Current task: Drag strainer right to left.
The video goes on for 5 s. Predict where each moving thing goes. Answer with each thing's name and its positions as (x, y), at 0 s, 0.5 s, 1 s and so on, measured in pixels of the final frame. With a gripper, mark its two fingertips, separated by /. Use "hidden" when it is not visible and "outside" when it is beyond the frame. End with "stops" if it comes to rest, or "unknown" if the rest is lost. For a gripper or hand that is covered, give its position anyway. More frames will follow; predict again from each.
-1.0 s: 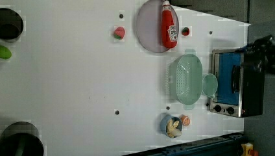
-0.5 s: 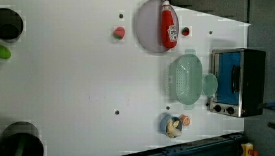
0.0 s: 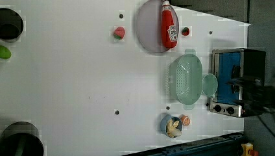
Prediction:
green oval strainer: (186, 79) (186, 79) (186, 79) (177, 81) (180, 79) (169, 81) (156, 83) (150, 80) (136, 82) (124, 84) (117, 84)
black two-finger gripper: (228, 82)/(234, 102) (187, 85)/(193, 103) (177, 72)/(178, 90) (165, 75)/(167, 93) (170, 71)/(171, 90) (157, 74)/(159, 94) (139, 75)/(141, 94) (134, 72)/(136, 92) (119, 75)/(122, 96) (106, 74)/(108, 96) (101, 73)/(103, 95)

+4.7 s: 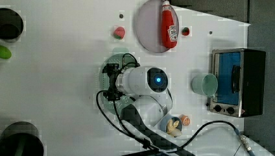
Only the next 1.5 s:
green oval strainer: (120, 83) (115, 84) (110, 85) (105, 86)
black two-finger gripper: (102, 72)/(104, 94) (100, 74)/(102, 96) (97, 76)/(101, 98) (95, 77)/(99, 100)

